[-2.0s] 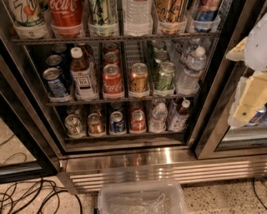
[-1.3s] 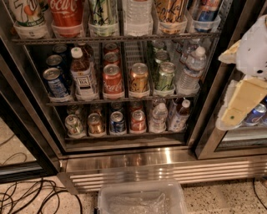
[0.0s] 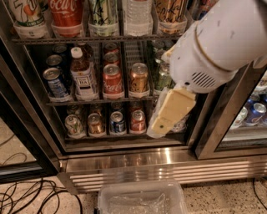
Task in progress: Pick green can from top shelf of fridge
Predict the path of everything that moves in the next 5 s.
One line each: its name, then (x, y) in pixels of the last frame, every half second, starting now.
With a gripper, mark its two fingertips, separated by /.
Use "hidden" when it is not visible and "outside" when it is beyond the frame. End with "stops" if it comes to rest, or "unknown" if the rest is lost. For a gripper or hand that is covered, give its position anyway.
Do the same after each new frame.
robot gripper: (150, 135)/(162, 58) (128, 132)/(154, 55) (110, 122)/(144, 43) (103, 119)/(141, 40) (91, 117)/(136, 43) (81, 105)/(139, 39) (76, 100)/(139, 36) (67, 89)/(136, 33) (54, 70)/(132, 28) (41, 57)/(129, 26) (37, 49)/(129, 24)

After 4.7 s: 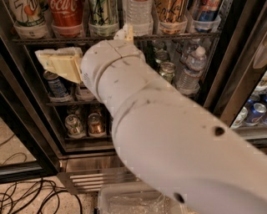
robot gripper: (36, 52)/(128, 25) (37, 48)/(130, 24) (44, 43)/(127, 23) (55, 39)/(124, 23) (66, 38)/(124, 23) (74, 32)/(119, 20) (77, 27)/(116, 15) (78, 22)/(114, 11) (80, 19)/(113, 8) (82, 16)/(113, 6) (83, 13)/(114, 4)

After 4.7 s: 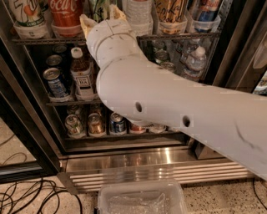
green soda can: (103, 13) (103, 13) (103, 13) (103, 13) (103, 13) (103, 13) (103, 13) (103, 13) (103, 11) (103, 4) hidden
robot gripper: (83, 15)/(113, 5) (83, 11)/(114, 3) (84, 7)/(115, 1) (84, 4)/(116, 0) (84, 4)/(116, 0) (86, 6)/(118, 1) (87, 6)/(119, 1) (87, 6)/(119, 1) (86, 6)/(118, 0) (85, 1)/(117, 0) outside

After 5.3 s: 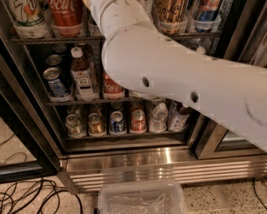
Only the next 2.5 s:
green soda can: hidden (79, 21) (78, 20) (80, 27) (87, 45) (94, 59)
robot gripper: outside (58, 15)/(94, 10) (58, 14)/(94, 8) (58, 23)/(95, 17) (65, 40)/(103, 36) (72, 54)/(110, 51)

